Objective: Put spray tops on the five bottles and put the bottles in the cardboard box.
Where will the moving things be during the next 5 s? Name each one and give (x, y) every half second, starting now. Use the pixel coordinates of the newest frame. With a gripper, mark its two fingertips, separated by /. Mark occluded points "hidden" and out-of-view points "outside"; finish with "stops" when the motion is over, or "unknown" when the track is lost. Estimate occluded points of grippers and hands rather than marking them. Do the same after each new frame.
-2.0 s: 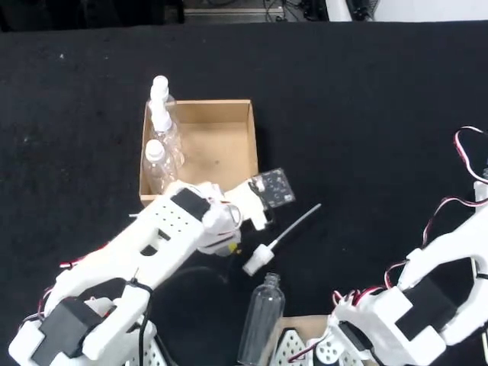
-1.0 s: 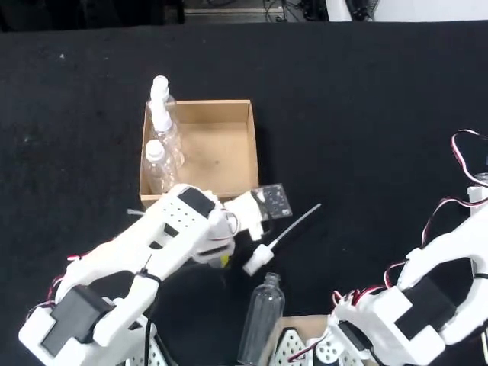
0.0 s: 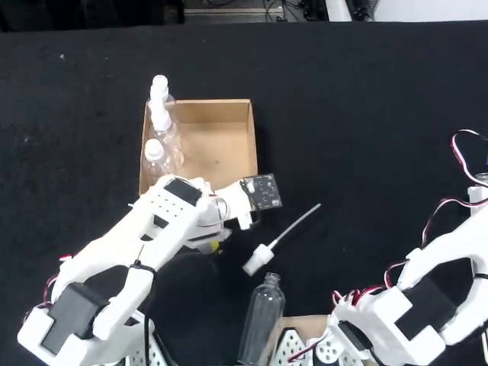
white spray top with tube: (181, 230) (194, 255) (201, 265) (205, 261) (210, 254) hidden hidden hidden (152, 65) (202, 72) (208, 76)
clear plastic bottle: (486, 203) (486, 203) (486, 203) (486, 203) (477, 197) (446, 176) (415, 156) (364, 140) (265, 139) (238, 166) (239, 168)
left gripper: (203, 238)/(212, 251) (203, 247)/(214, 261) (207, 250)/(221, 264) (213, 242)/(227, 256) (216, 232)/(231, 246) (213, 212)/(230, 225) (210, 192)/(228, 203) (192, 150)/(215, 159) (137, 56)/(175, 57) (186, 63)/(225, 68) (193, 66)/(230, 72)
right gripper: outside outside outside outside outside outside outside (346, 138)/(383, 138) (242, 138)/(278, 125) (213, 163)/(249, 145) (214, 167)/(250, 147)

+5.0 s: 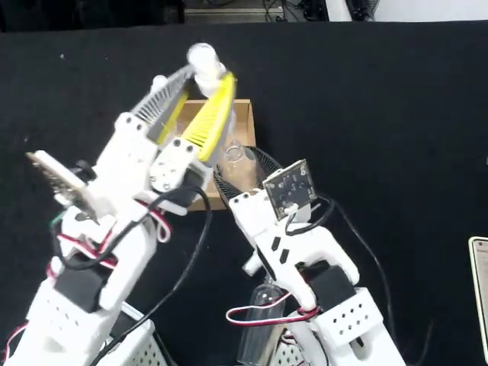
white spray top with tube: (209, 76) (199, 74) (214, 79) (239, 86) (251, 101) (262, 117) (242, 94) (226, 94) (219, 98) (210, 99) (212, 99)
clear plastic bottle: (239, 169) (238, 166) (241, 165) (247, 161) (256, 156) (265, 151) (245, 131) (230, 127) (222, 130) (214, 130) (215, 130)
left gripper: (194, 66)/(231, 72) (182, 64)/(221, 68) (198, 68)/(235, 75) (220, 69)/(252, 77) (197, 61)/(241, 69) (174, 52)/(230, 60) (47, 79)/(95, 65) (61, 141)/(98, 127) (65, 149)/(101, 136) stops
right gripper: (214, 167)/(250, 147) (213, 163)/(248, 144) (215, 163)/(250, 143) (224, 157)/(257, 136) (231, 147)/(266, 132) (238, 137)/(276, 128) (221, 118)/(256, 108) (207, 111)/(242, 103) (202, 114)/(233, 105) (194, 114)/(226, 106) (195, 114)/(227, 105)

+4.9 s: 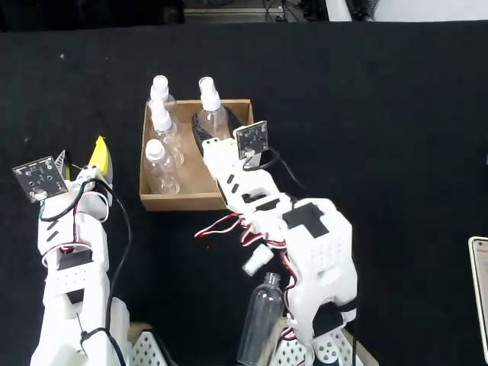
left gripper: (65, 149)/(101, 136) (65, 149)/(101, 136) (65, 149)/(101, 136) (65, 149)/(101, 136) (65, 149)/(101, 136) (66, 149)/(102, 136) (71, 148)/(106, 136) (70, 151)/(104, 139) (56, 156)/(88, 143) (42, 162)/(72, 148) (38, 157)/(70, 143)
right gripper: (194, 114)/(226, 106) (198, 111)/(230, 102) (201, 111)/(233, 100) (201, 109)/(235, 98) (201, 94)/(238, 82) (214, 71)/(256, 57) (280, 94)/(325, 81) (302, 183)/(338, 174) (279, 238)/(311, 244) (255, 294)/(284, 314) (265, 279)/(293, 293)

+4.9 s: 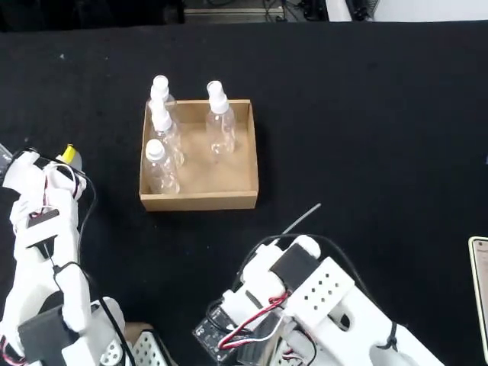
clear plastic bottle: (262, 321) (262, 321) (262, 321) (262, 321) (262, 321) (261, 321) (252, 318) (234, 307) (241, 283) (283, 245) (312, 217)
left gripper: (40, 159)/(71, 145) (30, 148)/(64, 137) (65, 86)/(115, 80) (224, 189)/(253, 197) (234, 249)/(264, 264) (242, 299)/(272, 319) (235, 303)/(264, 324) (220, 298)/(245, 320) (226, 276)/(248, 299) (263, 239)/(285, 261) (290, 215)/(313, 236)
right gripper: (255, 296)/(284, 316) (303, 210)/(332, 198) (438, 172)/(473, 179) outside outside outside outside outside outside outside outside

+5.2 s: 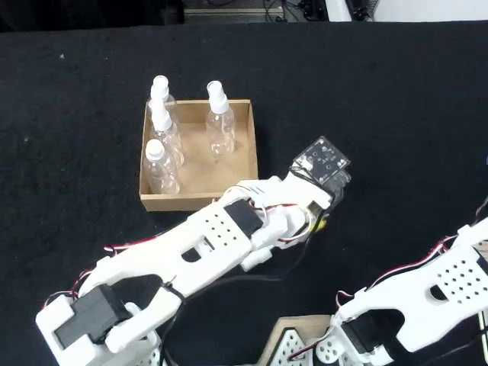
white spray top with tube: (271, 248) hidden (257, 227) stops
clear plastic bottle: (323, 206) (346, 226) (323, 219) (311, 216) (311, 216) (315, 216) (318, 216) (351, 228) (415, 252) (420, 254) (423, 257)
left gripper: (301, 206)/(324, 226) (299, 197)/(337, 226) (238, 159)/(281, 185) (219, 187)/(257, 216) (228, 208)/(265, 239) (227, 209)/(264, 240) (227, 211)/(263, 241) (226, 211)/(263, 242) (226, 212)/(263, 242) (226, 213)/(262, 244) (225, 214)/(261, 246)
right gripper: outside outside outside (461, 210)/(486, 223) (364, 191)/(408, 200) (341, 201)/(381, 207) (318, 211)/(354, 214) (335, 230)/(369, 227) (399, 254)/(433, 246) (404, 253)/(438, 247) (406, 253)/(441, 248)

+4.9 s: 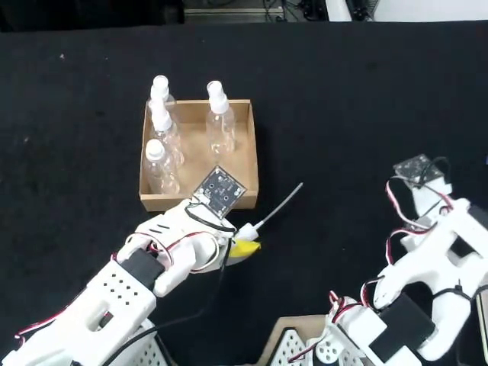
white spray top with tube: (255, 226) (255, 226) (255, 226) (255, 226) (255, 226) (255, 226) (255, 226) (255, 226) (261, 234) (265, 241) (267, 244)
clear plastic bottle: (424, 255) (417, 263) (409, 271) (408, 272) (411, 268) (422, 264) (423, 255) (424, 250) stops
left gripper: (225, 214)/(261, 246) (225, 214)/(261, 246) (225, 214)/(261, 246) (225, 214)/(261, 246) (225, 214)/(261, 246) (226, 216)/(261, 248) (228, 225)/(264, 258) (231, 232)/(267, 265) (239, 237)/(262, 264) (242, 242)/(256, 266) (242, 245)/(252, 268)
right gripper: (408, 253)/(442, 248) (400, 254)/(434, 249) (391, 255)/(426, 250) (390, 257)/(424, 251) (393, 260)/(428, 254) (403, 252)/(437, 246) (406, 247)/(439, 240) (407, 244)/(441, 237) stops

